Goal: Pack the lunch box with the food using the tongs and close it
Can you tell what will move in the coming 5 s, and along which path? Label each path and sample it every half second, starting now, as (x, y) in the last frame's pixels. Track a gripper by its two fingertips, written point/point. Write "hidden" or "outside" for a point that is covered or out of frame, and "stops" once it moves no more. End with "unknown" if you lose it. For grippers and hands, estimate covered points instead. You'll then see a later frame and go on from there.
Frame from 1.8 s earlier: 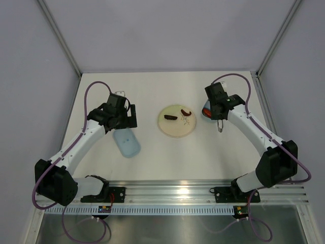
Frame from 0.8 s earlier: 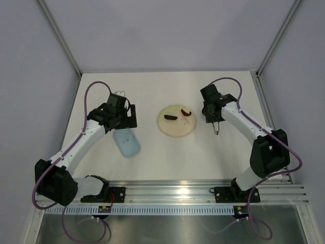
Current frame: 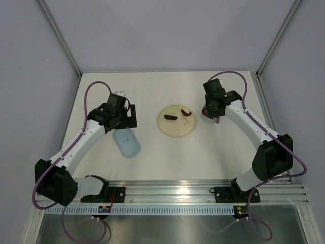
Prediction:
metal tongs: (215, 107) (217, 106) (217, 105) (216, 104) (207, 108) (194, 114) (192, 115) (191, 115) (197, 108) (210, 100) (221, 99)
robot's right gripper: (212, 114)/(220, 114) (214, 115)/(221, 114) (215, 113)/(222, 112) (215, 110)/(222, 110) (198, 113)/(205, 112) (192, 120)/(198, 118) (190, 119)/(197, 116) (191, 120)/(195, 118) (192, 113)/(196, 112) (217, 99)/(221, 100) (219, 102)/(223, 102)

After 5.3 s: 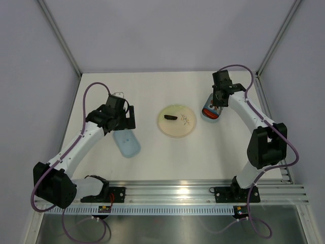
metal tongs: (219, 102) (218, 102) (222, 100) (230, 107) (239, 126) (237, 132) (234, 134) stops
blue patterned lid: (126, 142) (126, 142) (126, 142) (126, 142) (126, 142) (126, 142) (126, 142) (127, 142) (127, 142) (129, 140) (135, 137)
robot's left gripper: (114, 127)/(133, 125) (114, 128)/(132, 126) (114, 128)/(132, 127) (113, 128)/(132, 127) (113, 128)/(131, 127) (113, 128)/(131, 126) (111, 137)/(128, 134) (125, 141)/(135, 139) (132, 141)/(139, 140) (137, 140)/(138, 139) (142, 136)/(142, 136)
robot's right gripper: (217, 105)/(221, 105) (216, 106)/(222, 106) (216, 104)/(224, 104) (229, 101)/(237, 103) (234, 129)/(242, 133) (230, 128)/(242, 135) (215, 121)/(228, 127) (209, 122)/(222, 127) (210, 122)/(223, 127) (210, 122)/(223, 127) (207, 123)/(220, 128)

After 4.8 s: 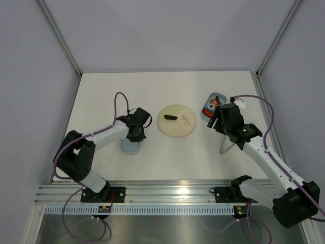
blue patterned lid: (131, 139) (141, 133) (150, 130) (151, 130) (151, 128) (156, 128) (161, 125) (162, 123) (161, 121) (159, 118) (165, 112)
robot's left gripper: (140, 140)/(140, 140) (147, 136)/(147, 136) (157, 133)/(157, 133) (157, 133)/(157, 133) (158, 132)/(158, 132) (147, 129)/(163, 133) (156, 135)/(167, 143) (159, 135)/(162, 138) (160, 136)/(161, 137) (155, 126)/(156, 127) (161, 110)/(161, 110)
robot's right gripper: (210, 122)/(223, 127) (200, 125)/(212, 130) (186, 120)/(197, 126) (166, 121)/(176, 127) (155, 124)/(156, 125) (162, 124)/(163, 125) (165, 125)/(166, 125) (164, 122)/(165, 123) (162, 118)/(173, 125) (188, 105)/(197, 111) (184, 116)/(190, 119)

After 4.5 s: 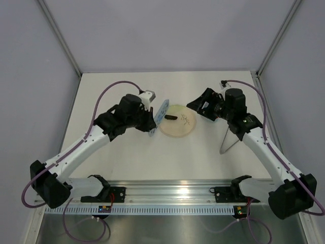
blue patterned lid: (159, 118) (165, 112) (171, 106) (180, 101) (195, 99) (210, 97) (218, 102) (221, 100) (218, 105) stops
robot's left gripper: (155, 125)/(156, 126) (161, 110)/(162, 110) (164, 109)/(164, 109) (164, 109)/(164, 109) (163, 110)/(163, 110) (153, 113)/(161, 113) (147, 116)/(157, 117) stops
robot's right gripper: (188, 105)/(198, 111) (184, 116)/(189, 119) (182, 110)/(183, 110) (182, 106)/(181, 106) (181, 105)/(181, 105) (209, 93)/(209, 93) (223, 106)/(223, 106) (227, 103)/(227, 103) (224, 107)/(224, 107) (221, 106)/(223, 108) (222, 106)/(227, 112)

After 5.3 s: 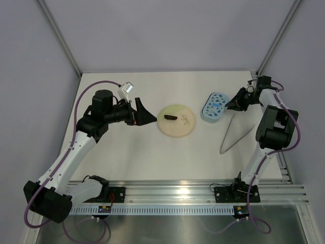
robot's left gripper: (146, 118)/(156, 118) (146, 119)/(156, 119) (146, 120)/(156, 120) (145, 121)/(156, 121) (145, 121)/(156, 121) (145, 121)/(156, 121) (145, 121)/(156, 122) (145, 121)/(156, 122) (144, 122)/(155, 123) (143, 124)/(154, 125) (143, 124)/(154, 125)
robot's right gripper: (226, 106)/(227, 108) (227, 109)/(227, 109) (222, 109)/(222, 109) (225, 108)/(225, 108) (218, 98)/(218, 98) (216, 103)/(216, 103) (219, 106)/(219, 106) (216, 104)/(216, 104) (215, 98)/(215, 98) (216, 92)/(216, 92) (213, 95)/(213, 95)

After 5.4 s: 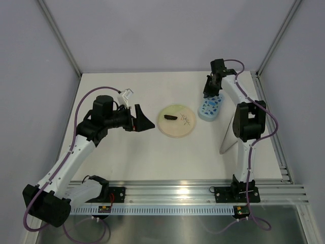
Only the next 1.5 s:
robot's right gripper: (205, 97)/(205, 97) (205, 110)/(205, 110) (206, 98)/(217, 101) (222, 110)/(239, 117)

